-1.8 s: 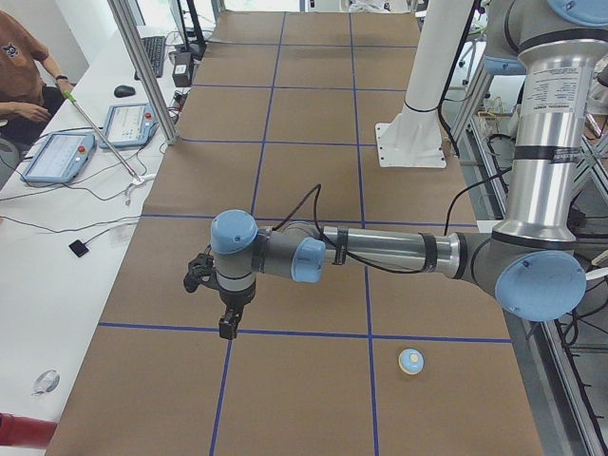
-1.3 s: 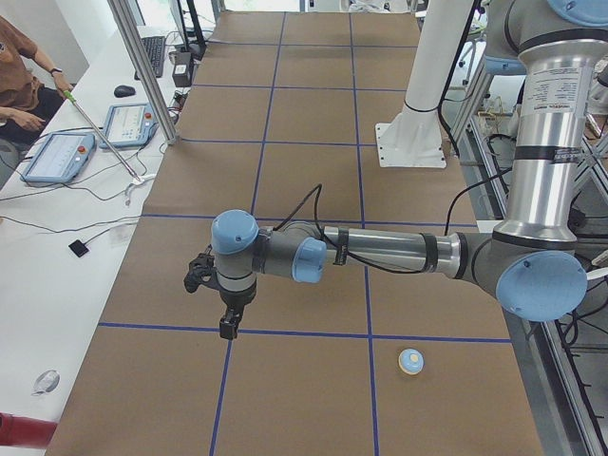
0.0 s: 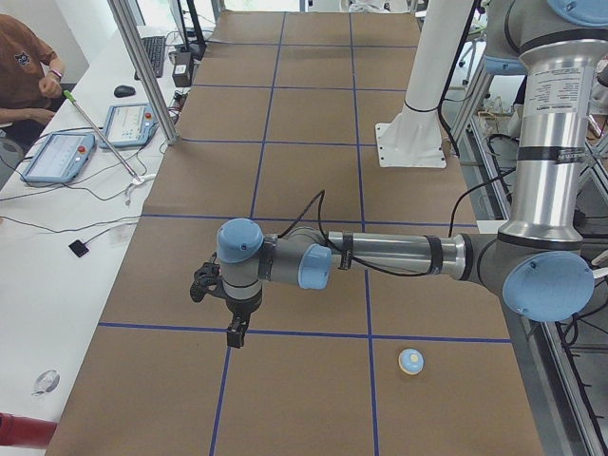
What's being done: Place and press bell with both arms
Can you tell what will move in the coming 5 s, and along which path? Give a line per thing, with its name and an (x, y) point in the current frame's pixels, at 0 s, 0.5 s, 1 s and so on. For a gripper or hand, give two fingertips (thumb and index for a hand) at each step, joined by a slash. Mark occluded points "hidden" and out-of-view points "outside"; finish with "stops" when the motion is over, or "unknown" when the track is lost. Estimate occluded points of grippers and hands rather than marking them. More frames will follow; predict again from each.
hand on the right: (45, 86)/(46, 95) (32, 93)/(32, 102) (20, 100)/(19, 109) (8, 107)/(6, 116) (4, 108)/(3, 117) stops
robot's left gripper: (240, 343)/(252, 310) (239, 340)/(251, 308) (250, 343)/(260, 310) (258, 335)/(261, 303) (260, 330)/(251, 301) (287, 341)/(270, 314) (316, 311)/(291, 292) (339, 302)/(310, 291) (376, 310)/(343, 310) (393, 316)/(360, 324) (399, 323)/(369, 334)
robot's right gripper: (311, 9)/(311, 1) (312, 8)/(312, 0) (314, 5)/outside (315, 5)/outside (318, 7)/outside (319, 6)/outside (318, 8)/outside (302, 17)/(301, 8) (287, 36)/(285, 27) (284, 46)/(279, 38) (282, 50)/(277, 41)

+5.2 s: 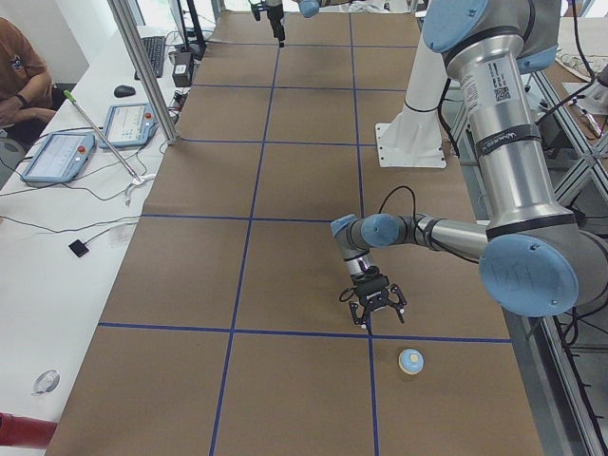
blue and cream bell: (410, 361) (410, 361) (410, 361) (410, 361) (410, 362) (410, 363) (412, 371) (417, 390) (413, 401) (343, 345) (273, 290)
robot's left gripper: (401, 324)/(372, 335) (407, 337)/(379, 349) (412, 346)/(384, 359) (420, 350)/(393, 365) (425, 352)/(399, 368) (425, 362)/(404, 375) (429, 370)/(411, 381) (444, 386)/(424, 398) (431, 416)/(407, 422) (346, 397)/(323, 391) (263, 317)/(249, 303)

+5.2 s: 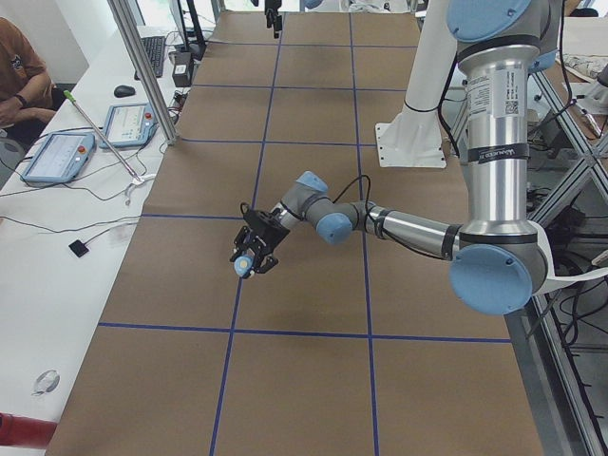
blue and cream bell: (243, 266) (259, 210) (273, 166) (285, 148) (291, 126) (290, 123) (287, 125) (287, 127) (287, 128) stops
robot's left gripper: (245, 281)/(234, 266) (244, 213)/(242, 198) (271, 169)/(274, 157) (278, 151)/(284, 141) (284, 126)/(293, 118) (285, 118)/(295, 112) (280, 123)/(289, 117) (279, 125)/(288, 119) stops
robot's right gripper: (276, 40)/(269, 31) (276, 36)/(269, 27) (280, 38)/(277, 30) (285, 43)/(283, 36) (289, 47)/(287, 41) stops

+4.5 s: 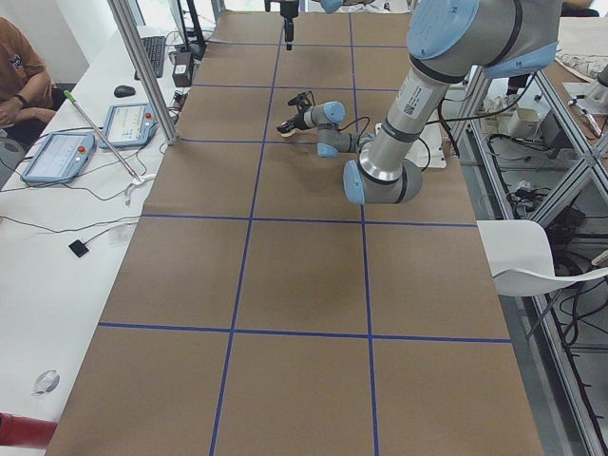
hand on the left: (51, 112)/(55, 118) (51, 112)/(55, 118) (51, 112)/(55, 118) (52, 111)/(56, 117) (54, 109)/(57, 115) outside outside outside (58, 105)/(60, 109) stops
hand on the right: (2, 110)/(0, 120) (2, 110)/(0, 120) (2, 110)/(0, 120) (5, 106)/(4, 115) (12, 98)/(14, 106) outside outside outside (64, 85)/(69, 89) (62, 87)/(68, 92) (60, 91)/(65, 95)
robot's left gripper: (278, 129)/(287, 123) (278, 129)/(288, 123) (277, 126)/(291, 117) (261, 116)/(275, 107) (240, 131)/(254, 121) (222, 175)/(235, 158) (210, 200)/(224, 181) (208, 205)/(223, 186) stops
robot's right gripper: (289, 52)/(287, 44) (288, 52)/(287, 45) (288, 52)/(286, 45) (285, 51)/(283, 44) (278, 57)/(278, 49) (273, 71)/(274, 62) (276, 99)/(278, 90) (284, 113)/(284, 112) (283, 122)/(283, 121) stops

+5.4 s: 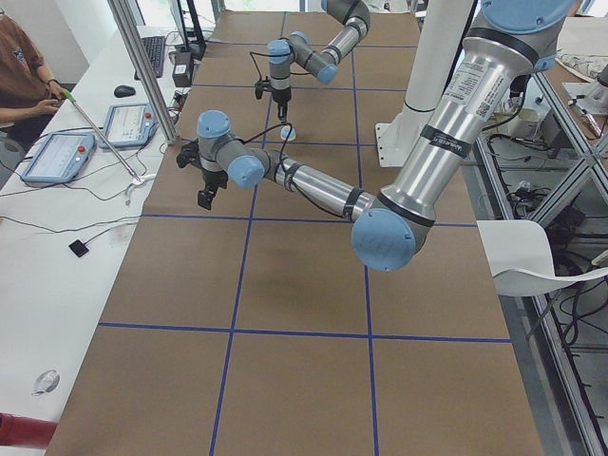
robot's left gripper: (209, 208)/(223, 189) (209, 208)/(223, 189) (207, 208)/(221, 188) (205, 207)/(220, 188) (204, 219)/(219, 198) (209, 241)/(222, 218) (212, 273)/(225, 249) (205, 314)/(223, 287) (220, 339)/(238, 308) (241, 341)/(255, 308) (258, 340)/(271, 308)
robot's right gripper: (284, 126)/(284, 126) (286, 129)/(286, 129) (286, 129)/(286, 129) (279, 118)/(279, 116) (276, 95)/(279, 86) (275, 73)/(275, 62) (273, 61)/(273, 50) (278, 36)/(277, 26) (292, 20)/(291, 12) (301, 15)/(301, 9) (307, 14)/(307, 8)

